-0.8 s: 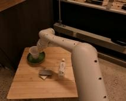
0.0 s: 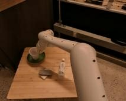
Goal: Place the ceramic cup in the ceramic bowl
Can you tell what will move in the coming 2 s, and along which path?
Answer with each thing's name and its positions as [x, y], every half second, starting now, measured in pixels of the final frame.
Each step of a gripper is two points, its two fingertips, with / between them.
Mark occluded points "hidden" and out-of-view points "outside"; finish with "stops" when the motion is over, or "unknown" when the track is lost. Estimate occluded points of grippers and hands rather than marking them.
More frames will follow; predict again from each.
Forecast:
robot gripper: [37, 53]/[39, 53] [37, 53]/[39, 54] [37, 54]/[38, 54] [36, 54]/[39, 54] [35, 53]/[42, 55]

